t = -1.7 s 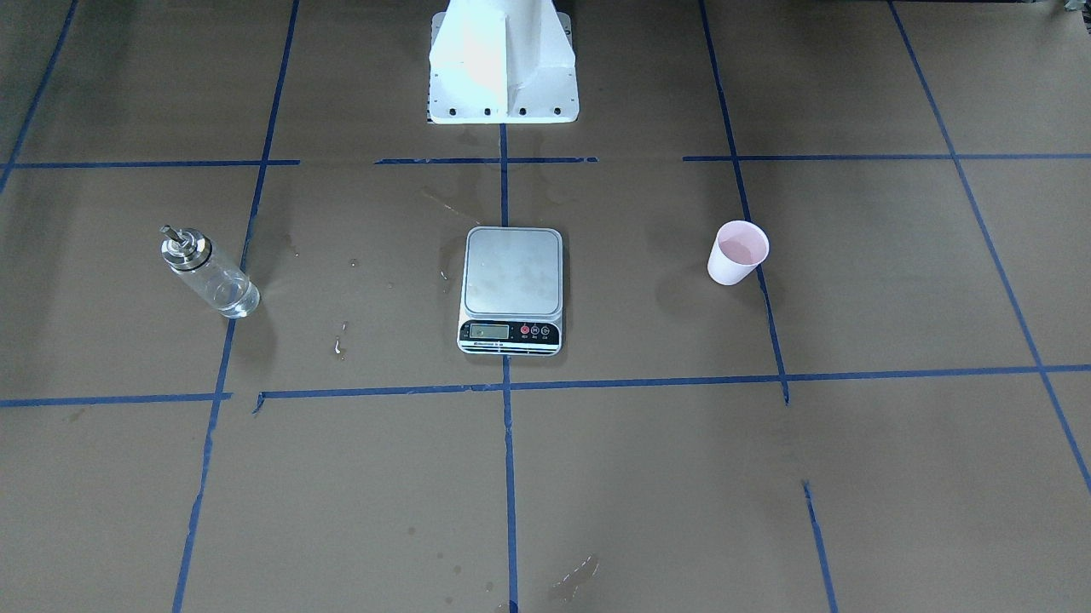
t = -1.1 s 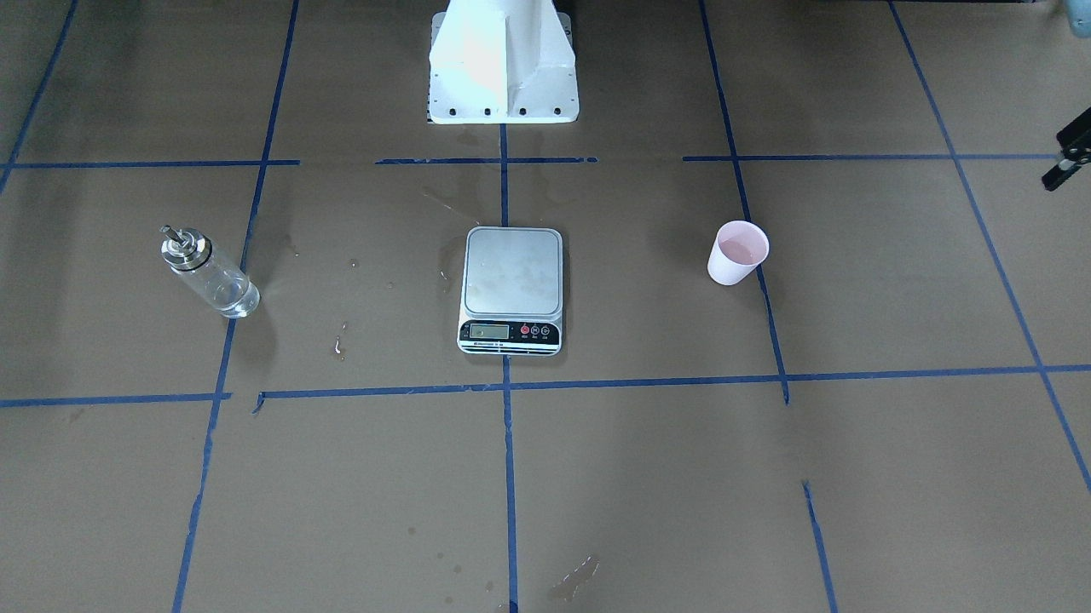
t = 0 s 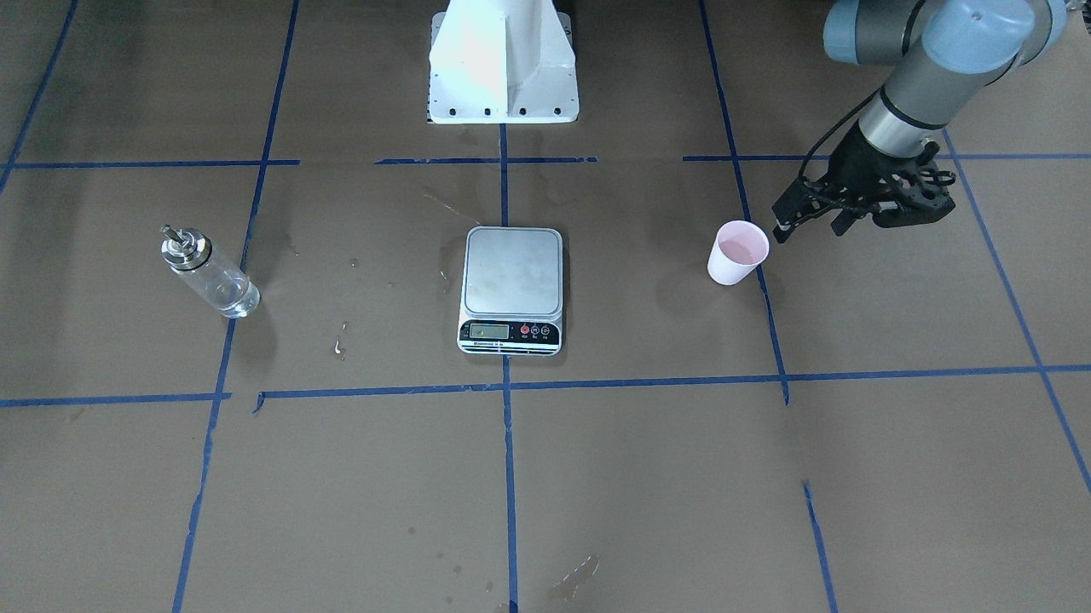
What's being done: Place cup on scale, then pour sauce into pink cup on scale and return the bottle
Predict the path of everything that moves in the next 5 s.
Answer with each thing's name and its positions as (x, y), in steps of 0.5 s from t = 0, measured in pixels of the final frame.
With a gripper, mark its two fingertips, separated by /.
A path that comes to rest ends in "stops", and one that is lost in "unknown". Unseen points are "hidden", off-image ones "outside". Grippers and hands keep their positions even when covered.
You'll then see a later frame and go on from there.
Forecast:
pink cup: (736, 252) (736, 252) (736, 252) (736, 252) (733, 247) (729, 241) (718, 237) (648, 238) (579, 239) (513, 240) (513, 246)
robot's left gripper: (823, 227)/(770, 233) (807, 240)/(755, 249) (802, 243)/(750, 251) (791, 238)/(740, 245) (779, 236)/(731, 242) (756, 241)/(744, 243) (740, 226)/(738, 226) (671, 204)/(669, 205) (572, 213)/(570, 213) (534, 223)/(532, 224) (532, 232)/(530, 233)

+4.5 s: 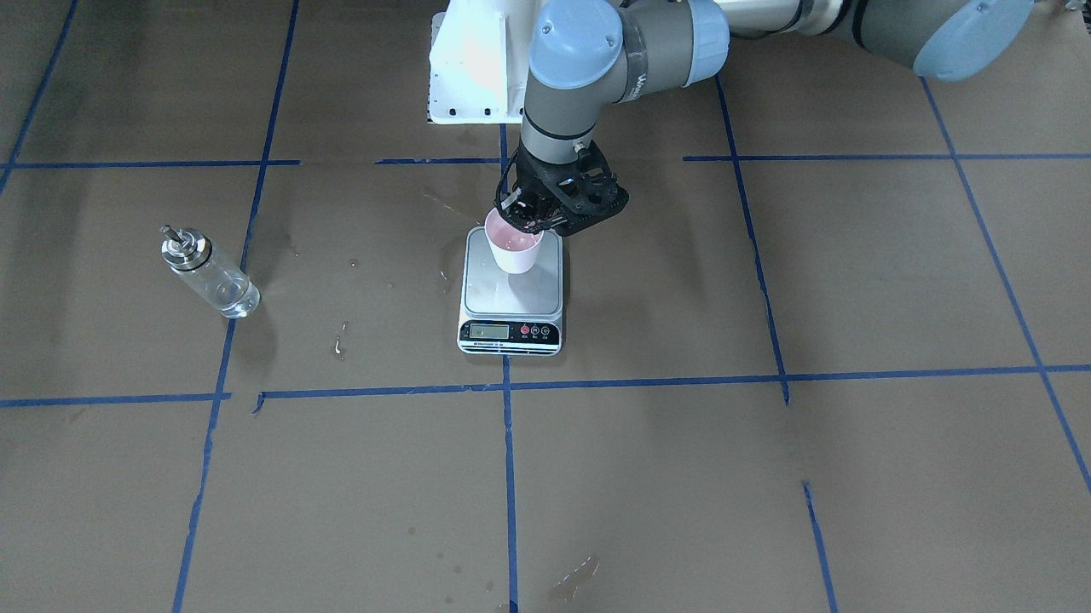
robot's left gripper: (534, 223)/(533, 224) (532, 232)/(530, 232) (532, 236)/(530, 236) (549, 224)/(509, 240) (574, 189)/(514, 207) (627, 165)/(561, 176) (701, 147)/(631, 150) (806, 138)/(731, 134) (898, 139)/(817, 132) (1052, 158)/(962, 146) outside/(1075, 164)
robot's right gripper: outside outside outside outside outside outside (38, 123)/outside (110, 137)/(43, 136) (183, 171)/(116, 168) (221, 215)/(155, 211) (237, 245)/(171, 240)

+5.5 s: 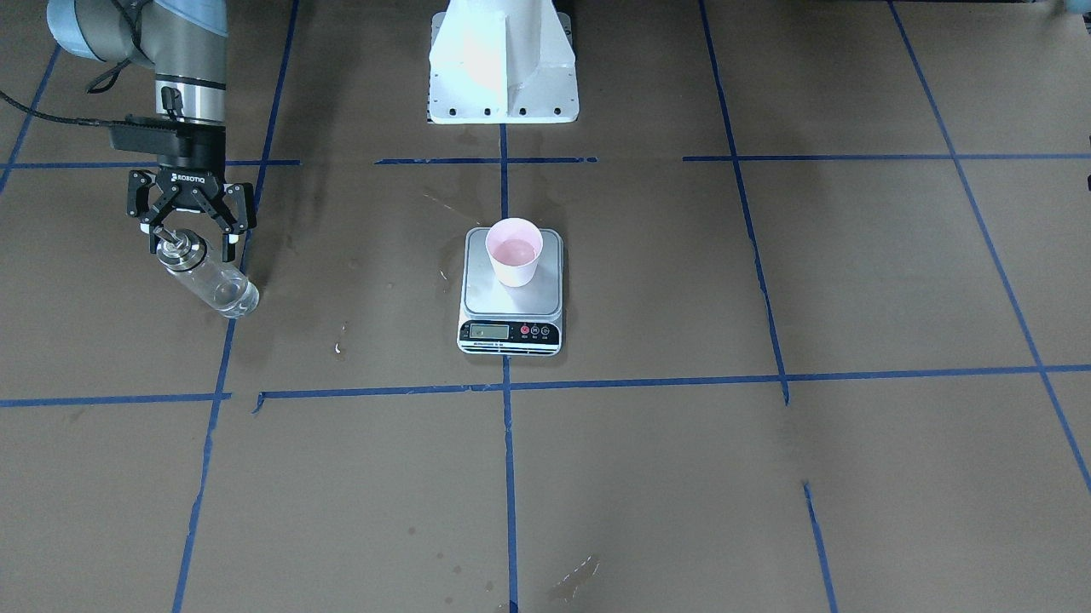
clear glass bottle with metal spout: (211, 274) (211, 274) (211, 274) (211, 274) (211, 274) (207, 275) (202, 277) (197, 279) (180, 276) (159, 271) (175, 269)
robot's left gripper: outside/(1087, 178) outside/(1089, 182) outside/(1089, 182) outside/(1089, 182) outside/(1089, 182) outside/(1089, 181) outside outside outside outside outside
robot's right gripper: (223, 261)/(157, 253) (229, 266)/(164, 258) (242, 277)/(177, 268) (244, 284)/(180, 275) (249, 285)/(188, 277) (245, 287)/(188, 279) (242, 288)/(184, 280) (228, 295)/(180, 288) (204, 294)/(152, 288) (190, 288)/(130, 283) (216, 287)/(150, 286)

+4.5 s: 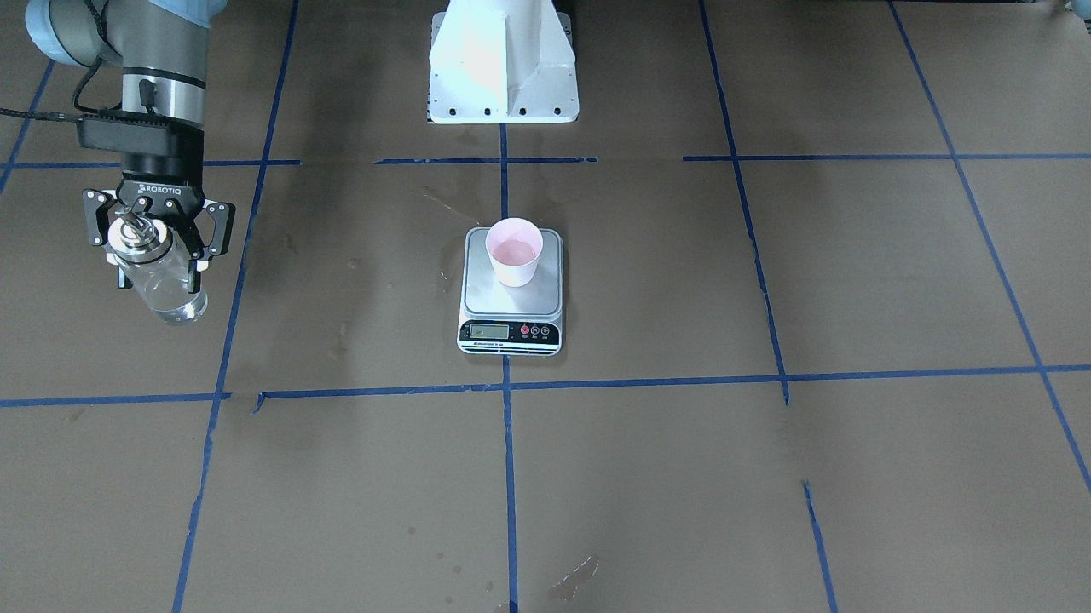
clear glass bottle with metal spout: (159, 271) (174, 269) (189, 268) (239, 266) (300, 265) (352, 266) (376, 273) (382, 265) (388, 257) (392, 249) (392, 239)
robot's right gripper: (190, 288)/(130, 283) (214, 287)/(148, 286) (227, 283)/(160, 279) (288, 278)/(231, 272) (355, 276)/(313, 267) (361, 280)/(334, 266) (381, 292)/(367, 272) (381, 290)/(376, 268) (387, 282)/(390, 259) (391, 271)/(404, 244) (390, 260)/(407, 231)

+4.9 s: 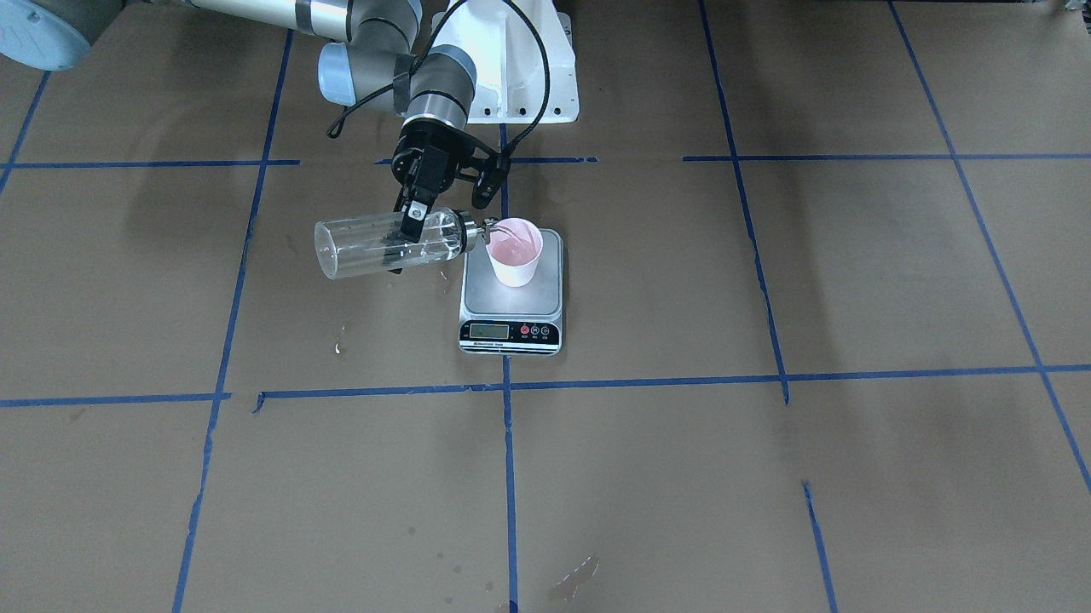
clear glass bottle with metal spout: (392, 242) (391, 229) (391, 216) (389, 221) (387, 232) (386, 241) (386, 245) (376, 259) (367, 272) (331, 293) (278, 318)
robot's right gripper: (391, 264)/(406, 235) (384, 247)/(407, 214) (385, 238)/(410, 204) (386, 243)/(404, 209) (383, 258)/(392, 226) (389, 264)/(385, 233) (399, 266)/(383, 237) (403, 273)/(372, 251) (394, 286)/(353, 271) (349, 313)/(299, 307) (307, 337)/(253, 337)

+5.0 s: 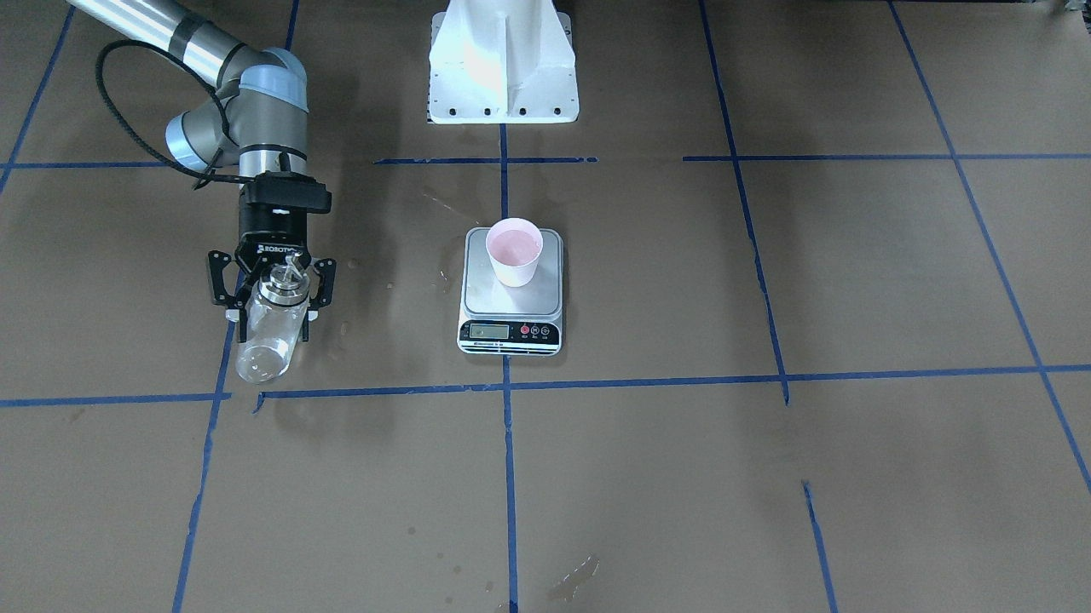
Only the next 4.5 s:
clear glass bottle with metal spout: (274, 320) (251, 308) (226, 295) (202, 284) stops
robot's right gripper: (304, 338)/(250, 337) (264, 316)/(207, 319) (237, 292)/(183, 293) (230, 297)/(183, 294) (225, 304)/(179, 301) (219, 311)/(173, 306) (218, 313)/(173, 307) (223, 310)/(177, 305) stops

